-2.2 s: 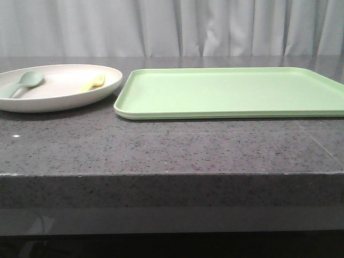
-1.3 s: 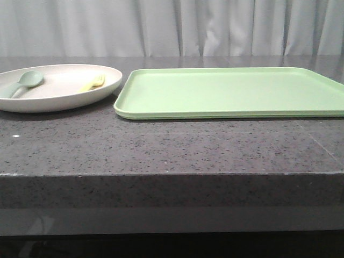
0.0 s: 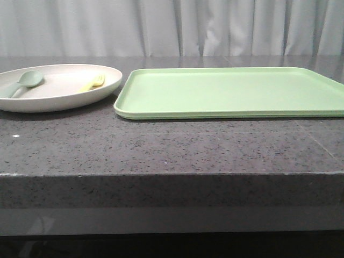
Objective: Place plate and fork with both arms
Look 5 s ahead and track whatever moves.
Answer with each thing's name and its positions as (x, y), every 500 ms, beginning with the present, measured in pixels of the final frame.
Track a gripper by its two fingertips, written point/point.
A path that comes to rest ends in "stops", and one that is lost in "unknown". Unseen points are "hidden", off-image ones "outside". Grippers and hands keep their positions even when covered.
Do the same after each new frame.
pale pink plate: (54, 88) (54, 88) (54, 88) (54, 88) (54, 88) (54, 88) (54, 88) (54, 88) (74, 70) (107, 42) (161, 39)
yellow fork: (91, 85) (91, 85) (91, 85) (91, 85) (91, 85) (91, 85) (91, 85) (91, 85) (112, 67) (146, 38) (196, 38)
pale green spoon: (21, 85) (21, 85) (21, 85) (21, 85) (21, 85) (21, 85) (21, 85) (21, 85) (43, 68) (77, 39) (128, 37)
robot's left gripper: outside outside outside outside outside outside outside outside outside (15, 40)/(17, 38) (106, 44)/(108, 43)

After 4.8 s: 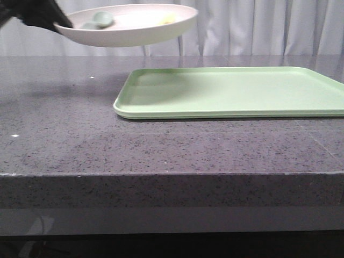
pale pink plate: (126, 25) (210, 60) (222, 82) stops
yellow fork: (167, 21) (237, 62) (249, 85) stops
pale green spoon: (97, 23) (171, 58) (183, 79) stops
robot's left gripper: (69, 33)/(70, 32) (149, 69)/(151, 68) (162, 91)/(163, 90) (148, 83)/(165, 74) outside outside outside stops
robot's right gripper: outside outside outside outside outside outside outside outside outside/(312, 0) (259, 45)/(287, 43) (250, 64)/(276, 65)

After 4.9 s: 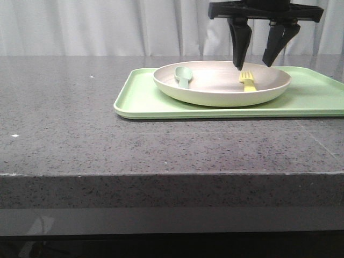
yellow fork: (249, 84) (249, 84) (249, 84) (249, 84) (249, 84) (248, 85) (262, 47) (307, 42) (313, 88) stops
robot's right gripper: (249, 60)/(274, 61) (245, 76)/(270, 79) (247, 81)/(266, 84) (249, 82)/(267, 84) (248, 84)/(264, 86) (251, 84)/(261, 85) (257, 48)/(267, 50) (309, 37)/(319, 38) (312, 84)/(322, 84) (306, 83)/(329, 85) (309, 5)/(336, 6)

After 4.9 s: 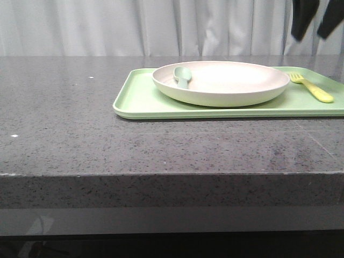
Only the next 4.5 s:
robot's right gripper: (309, 32)/(333, 33) outside outside outside outside outside outside outside outside outside

